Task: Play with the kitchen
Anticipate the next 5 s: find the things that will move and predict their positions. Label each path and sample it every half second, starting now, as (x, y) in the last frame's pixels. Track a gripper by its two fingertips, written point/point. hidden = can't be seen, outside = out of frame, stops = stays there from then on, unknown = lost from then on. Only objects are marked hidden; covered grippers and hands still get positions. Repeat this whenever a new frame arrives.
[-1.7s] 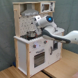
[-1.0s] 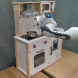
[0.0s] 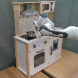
gripper: (34, 33)/(36, 38) (32, 31)/(35, 36) (31, 31)/(33, 36) (30, 32)/(32, 37) (31, 33)/(34, 37) (33, 31)/(36, 35) (34, 27)/(37, 31) (33, 26)/(37, 31) (33, 25)/(37, 31) (34, 25)/(38, 31) (34, 25)/(39, 31)

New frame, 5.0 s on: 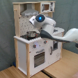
gripper: (34, 25)/(39, 31) (34, 30)/(40, 34) (35, 35)/(42, 39) (36, 38)/(43, 41) (37, 40)/(44, 43) (38, 41)/(45, 43) (39, 42)/(46, 44) (40, 42)/(48, 44) (42, 43)/(49, 44) (44, 43)/(51, 44) (45, 43)/(52, 44)

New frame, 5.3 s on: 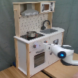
gripper: (46, 43)/(53, 44) (47, 44)/(54, 44) (48, 45)/(54, 45) (48, 46)/(54, 46) (48, 46)/(53, 46) (46, 46)/(51, 45) (44, 47)/(49, 46) (43, 48)/(47, 47) (41, 48)/(45, 46) (38, 47)/(42, 45) (39, 47)/(43, 45)

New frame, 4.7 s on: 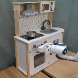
gripper: (37, 47)/(41, 45) (40, 47)/(44, 46) (43, 47)/(46, 46) (45, 45)/(49, 45) (47, 43)/(51, 43) (46, 42)/(50, 42) (43, 42)/(47, 42) (45, 43)/(49, 43) (47, 41)/(51, 42) (48, 36)/(52, 37) (49, 32)/(53, 33)

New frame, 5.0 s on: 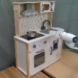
gripper: (49, 32)/(53, 33) (50, 29)/(54, 29) (50, 26)/(54, 27) (49, 24)/(54, 24) (49, 21)/(53, 21) (49, 19)/(53, 18) (48, 16)/(52, 16) (47, 15)/(51, 14) (46, 14)/(50, 13) (45, 12)/(49, 11) (44, 11)/(48, 10)

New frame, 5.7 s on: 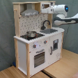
gripper: (41, 10)/(45, 9) (41, 14)/(45, 13) (42, 16)/(46, 15) (42, 17)/(46, 17) (41, 19)/(45, 20) (40, 21)/(44, 22) (39, 23)/(42, 24) (37, 24)/(41, 26) (35, 23)/(39, 26) (34, 21)/(38, 25) (33, 20)/(38, 25)

